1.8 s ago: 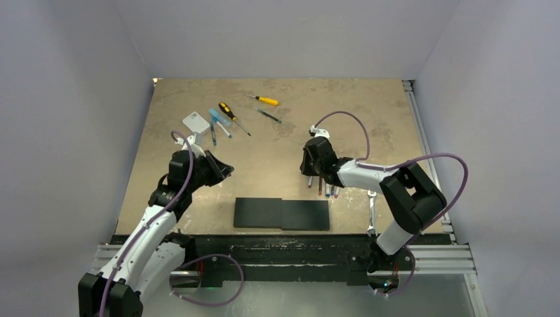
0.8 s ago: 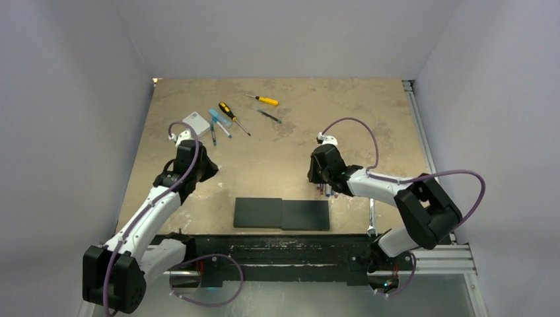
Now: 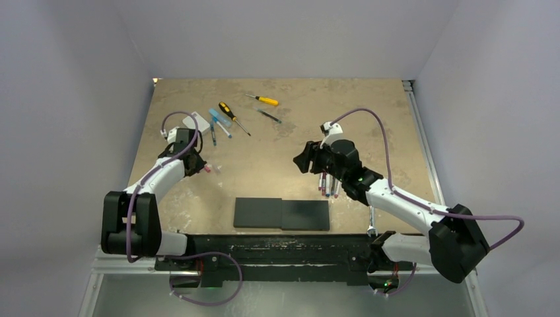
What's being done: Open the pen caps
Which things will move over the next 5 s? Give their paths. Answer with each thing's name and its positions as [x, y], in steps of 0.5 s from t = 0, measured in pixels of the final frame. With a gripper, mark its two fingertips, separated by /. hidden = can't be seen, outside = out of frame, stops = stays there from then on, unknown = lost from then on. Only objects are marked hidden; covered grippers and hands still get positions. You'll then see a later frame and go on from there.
green pen: [269, 116] [269, 116] [269, 116] [269, 116] [269, 116] hidden hidden hidden [287, 159] [286, 160] [282, 165]
clear pen cap: [258, 109] [258, 109] [258, 109] [258, 109] [258, 109] hidden hidden hidden hidden [277, 148] [275, 150]
robot's left gripper: [196, 168]/[198, 167] [200, 177]/[204, 174] [197, 170]/[206, 164] [203, 161]/[212, 155] [204, 163]/[213, 157] [206, 164]/[215, 159] [210, 163]/[218, 158] [218, 161]/[225, 157] [225, 162]/[232, 158] [227, 162]/[234, 158] [245, 141]/[253, 139]
robot's right gripper: [294, 158]/[308, 156] [291, 154]/[305, 151] [279, 137]/[294, 135] [266, 127]/[281, 124] [264, 122]/[279, 118] [269, 120]/[272, 119] [277, 141]/[277, 141] [289, 164]/[296, 161] [283, 161]/[291, 157] [286, 159]/[286, 158] [280, 157]/[280, 157]

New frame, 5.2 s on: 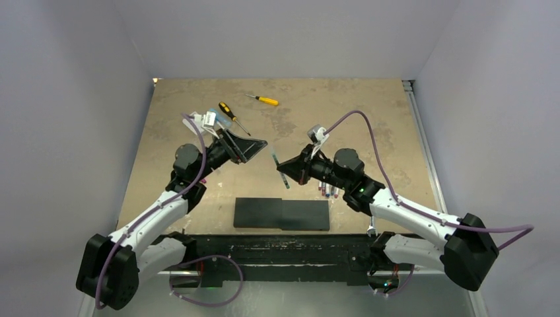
green pen: [279, 168] [277, 167] [278, 168] [280, 171] [288, 172] [308, 168] [311, 170] stops
clear pen cap: [272, 152] [272, 152] [274, 153] [273, 146] [257, 114] [242, 152] [237, 166] [234, 173] [229, 176] [224, 179] [220, 181]
robot's left gripper: [259, 140]/[266, 141] [278, 146]/[280, 147] [282, 149]/[283, 150] [280, 144]/[281, 145] [260, 102]/[260, 102] [239, 154]/[240, 154] [235, 167]/[237, 166] [235, 167]/[237, 167] [235, 168]/[237, 167] [225, 173]/[227, 173] [219, 175]/[220, 174]
robot's right gripper: [278, 165]/[279, 165] [276, 164]/[276, 163] [272, 168]/[279, 161] [273, 164]/[273, 163] [284, 158]/[285, 158] [309, 159]/[310, 159] [312, 162]/[313, 162] [311, 162]/[316, 162] [301, 153]/[307, 153] [302, 161]/[303, 161] [309, 164]/[310, 164]

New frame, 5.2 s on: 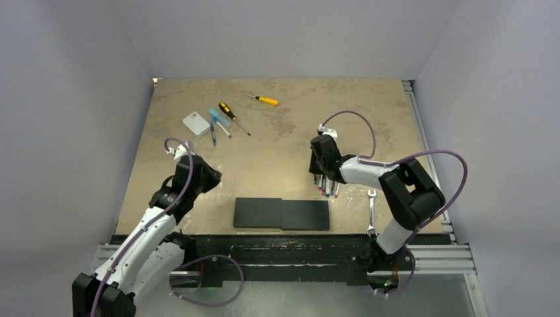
blue pen: [213, 133] [213, 133] [213, 133] [213, 133] [213, 133] [213, 133] [213, 133] [214, 133] [213, 131] [218, 120] [234, 113]
clear pen cap: [211, 125] [211, 125] [211, 125] [211, 125] [211, 125] hidden hidden hidden hidden hidden [228, 94]
robot's left gripper: [218, 175]/[219, 174] [211, 175]/[213, 173] [212, 172]/[214, 171] [211, 179]/[214, 177] [207, 166]/[218, 161] [206, 132]/[218, 128] [210, 133]/[219, 132] [213, 138]/[218, 137] [216, 137]/[217, 137] [210, 112]/[212, 112] [242, 133]/[243, 133]
robot's right gripper: [311, 166]/[313, 166] [310, 164]/[314, 164] [296, 158]/[305, 157] [297, 158]/[305, 157] [297, 156]/[306, 155] [299, 163]/[307, 161] [297, 166]/[305, 164] [297, 166]/[304, 164] [297, 167]/[304, 164] [292, 167]/[300, 164] [272, 170]/[280, 164]

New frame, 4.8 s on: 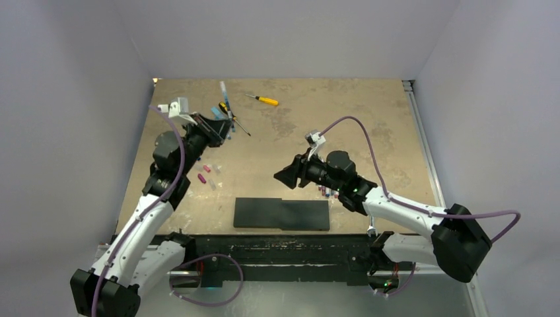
blue pen: [228, 106] [241, 123] [244, 129] [245, 132] [249, 136] [272, 141] [269, 154] [267, 155] [268, 154] [284, 163] [303, 158]
clear pen cap: [223, 88] [236, 103] [239, 108] [241, 111] [242, 115] [267, 122] [262, 136] [262, 137] [263, 137] [247, 97] [236, 134]
robot's left gripper: [231, 119]/[232, 119] [245, 136]/[245, 137] [246, 143]/[246, 144] [247, 146]/[247, 147] [248, 149]/[248, 150] [242, 125]/[248, 133] [257, 127]/[259, 132] [265, 134]/[266, 136] [267, 133]/[267, 134] [247, 83]/[248, 84] [235, 135]/[236, 135]
robot's right gripper: [275, 173]/[283, 168] [267, 167]/[273, 159] [258, 134]/[264, 125] [243, 138]/[248, 129] [242, 136]/[242, 136] [269, 145]/[270, 145] [266, 153]/[266, 152] [264, 153]/[265, 153] [265, 153]/[265, 152] [281, 158]/[281, 158] [307, 153]/[307, 153]

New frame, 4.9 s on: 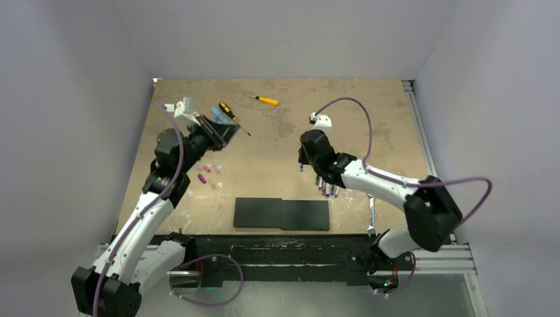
blue pen: [301, 157] [313, 169] stops
clear pen cap: [237, 129] [230, 164] [229, 167] [220, 176] [221, 180] hidden [221, 180] stops
white marker with blue cap: [222, 128] [222, 128] [222, 128] [222, 128] [222, 128] [222, 128] [222, 128] [222, 128] [224, 127] [225, 129] [239, 131]
robot's left gripper: [236, 125]/[238, 125] [229, 161]/[230, 161] [230, 163]/[231, 163] [217, 170]/[219, 169] [217, 178]/[219, 177] [215, 180]/[224, 175] [213, 133]/[230, 124] [219, 133]/[228, 128] [221, 135]/[230, 131] [225, 133]/[226, 133] [227, 123]/[228, 123]
robot's right gripper: [302, 149]/[303, 149] [313, 162]/[313, 162] [304, 155]/[315, 156] [286, 162]/[295, 162] [284, 161]/[293, 160] [284, 159]/[294, 157] [286, 155]/[296, 153] [290, 162]/[299, 160] stops

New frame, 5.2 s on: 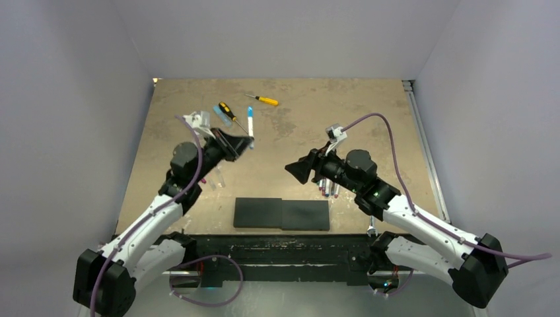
white marker with blue cap: [251, 128] [266, 150] [268, 154] [269, 155] [286, 151] [295, 160] [289, 173] [288, 171] stops
robot's left gripper: [251, 137]/[252, 137] [265, 161]/[265, 161] [267, 164]/[268, 164] [269, 165]/[269, 166] [267, 156]/[273, 166] [272, 130]/[280, 144] [288, 141]/[292, 152] [292, 150]/[294, 157] [294, 155]/[295, 157] [295, 156]/[295, 157] [293, 148]/[293, 149]
robot's right gripper: [286, 165]/[299, 158] [277, 155]/[286, 147] [267, 154]/[273, 145] [262, 153]/[262, 152] [277, 149]/[278, 148] [287, 165]/[288, 164] [282, 171]/[282, 169] [280, 169]/[281, 168] [280, 169]/[281, 168] [281, 168]/[282, 167] [282, 164]/[283, 163]

